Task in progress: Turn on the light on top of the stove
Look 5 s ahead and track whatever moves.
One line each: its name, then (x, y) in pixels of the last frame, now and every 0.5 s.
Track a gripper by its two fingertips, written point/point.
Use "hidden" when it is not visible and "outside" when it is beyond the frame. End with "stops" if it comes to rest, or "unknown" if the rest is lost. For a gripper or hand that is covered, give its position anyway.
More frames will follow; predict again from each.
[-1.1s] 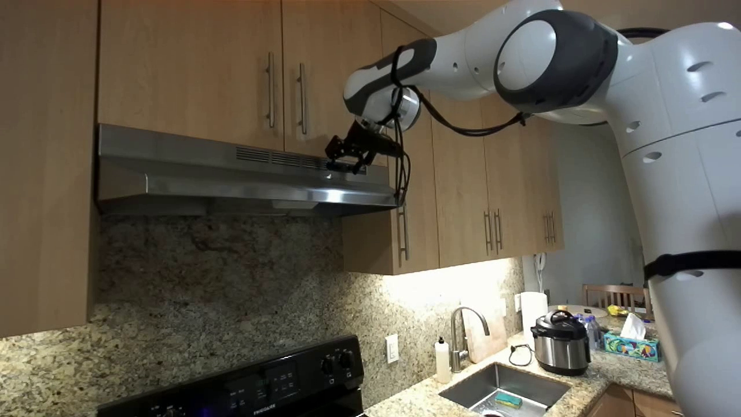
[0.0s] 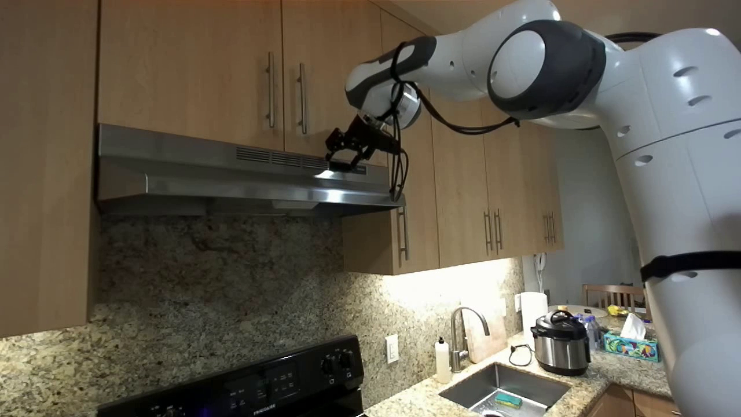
gripper: (352, 166)/(328, 160) (351, 168)/(327, 162) (351, 169)/(328, 163) (348, 171)/(325, 165) (340, 177)/(317, 170) (342, 174)/(319, 168) (347, 169)/(324, 163) (357, 168)/(334, 165) (370, 174)/(346, 170) (386, 178)/(359, 172) (394, 191)/(365, 185)

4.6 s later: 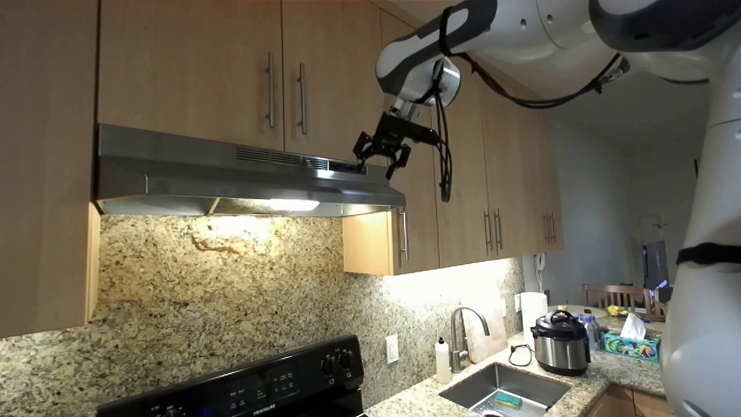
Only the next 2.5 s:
gripper: (387, 179)/(360, 173) (397, 196)/(367, 190) (410, 222)/(381, 218) (416, 242)/(390, 240) (410, 260)/(388, 262) (402, 260)/(378, 265)

